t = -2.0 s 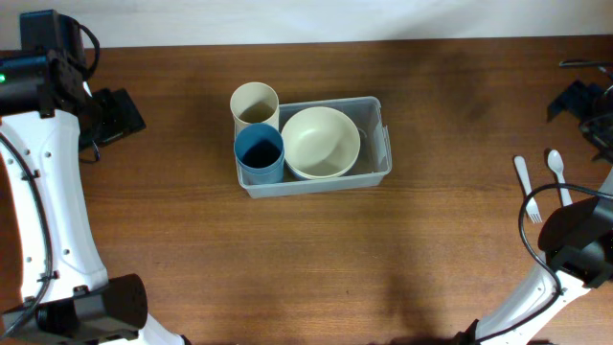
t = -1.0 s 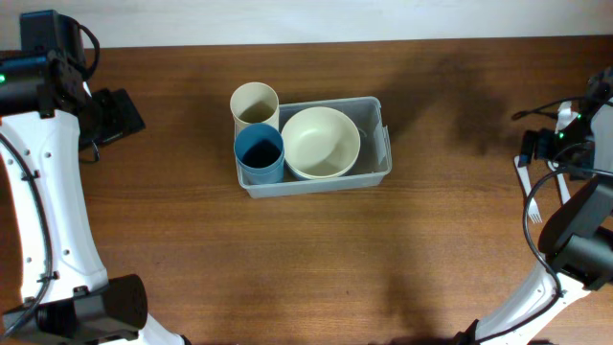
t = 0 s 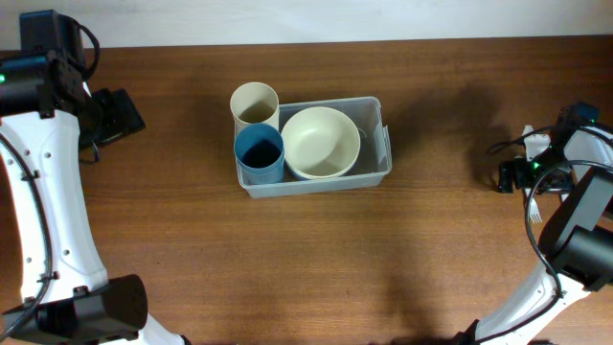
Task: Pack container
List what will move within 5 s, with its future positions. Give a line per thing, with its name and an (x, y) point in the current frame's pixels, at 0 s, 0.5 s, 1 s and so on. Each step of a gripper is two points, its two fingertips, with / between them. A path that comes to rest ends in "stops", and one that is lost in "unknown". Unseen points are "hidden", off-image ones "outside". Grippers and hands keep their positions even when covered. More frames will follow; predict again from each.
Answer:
white plastic fork: (528, 189) (526, 189) (525, 190) (500, 103) (387, 101) (377, 120) (365, 148) (359, 153) stops
robot's right gripper: (500, 190)/(542, 191) (511, 190)/(531, 190) (521, 191)/(521, 191) (492, 101)/(492, 101) (382, 102)/(382, 102) (371, 126)/(372, 126) (365, 129)/(376, 129) (412, 116)/(455, 118) (525, 124)/(571, 131) (542, 159)/(586, 161) (551, 183)/(598, 176)

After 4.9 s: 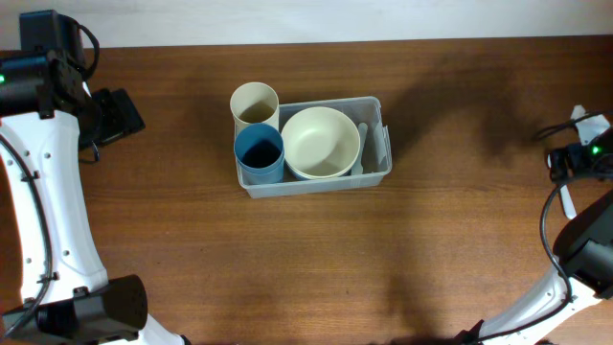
white plastic spoon: (562, 184) (562, 184) (562, 184) (562, 184) (550, 168) (497, 76) (388, 83) (374, 127) (370, 147) (371, 151) (371, 152)
cream cup: (256, 110) (256, 110) (256, 110) (256, 110) (256, 110) (256, 110) (256, 110) (256, 110) (263, 109) stops
blue cup: (260, 153) (260, 153) (260, 153) (260, 153) (260, 153) (260, 153) (260, 153) (260, 153) (268, 152) (275, 152) (276, 151)
cream bowl: (321, 143) (321, 143) (321, 143) (321, 143) (321, 143) (321, 143) (321, 143) (321, 143) (329, 142) stops
robot's right gripper: (553, 180)/(600, 174) (550, 189)/(595, 185) (539, 195)/(581, 192) (546, 192)/(574, 190) (556, 189)/(556, 189) (500, 66)/(501, 66) (380, 91)/(380, 91) (370, 133)/(371, 132) (348, 137)/(386, 132) (374, 83)/(421, 79) (428, 62)/(485, 60)

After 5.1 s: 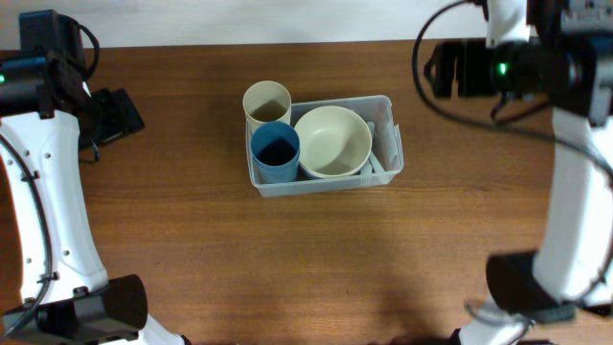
robot's left gripper: (73, 155)/(129, 129) (73, 155)/(129, 129) (73, 155)/(129, 129) (73, 155)/(129, 129) (73, 155)/(129, 129) (73, 155)/(129, 129) (73, 155)/(129, 129) (73, 155)/(129, 129) (73, 155)/(129, 129) (87, 111)/(142, 86) (147, 140)/(204, 135)
robot's right gripper: (423, 77)/(481, 72) (401, 141)/(458, 127) (434, 160)/(498, 143) (458, 183)/(523, 176) (436, 195)/(493, 188) (438, 203)/(493, 200) (433, 210)/(484, 207) stops

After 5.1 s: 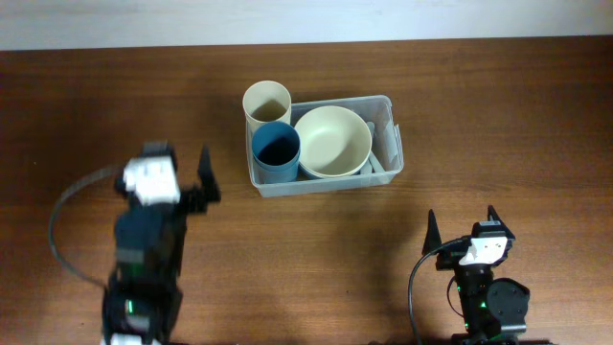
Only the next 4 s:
robot's left gripper: (145, 156)/(202, 151) (120, 199)/(180, 191) (122, 211)/(180, 202) (142, 213)/(196, 208) (157, 219)/(210, 219) stops

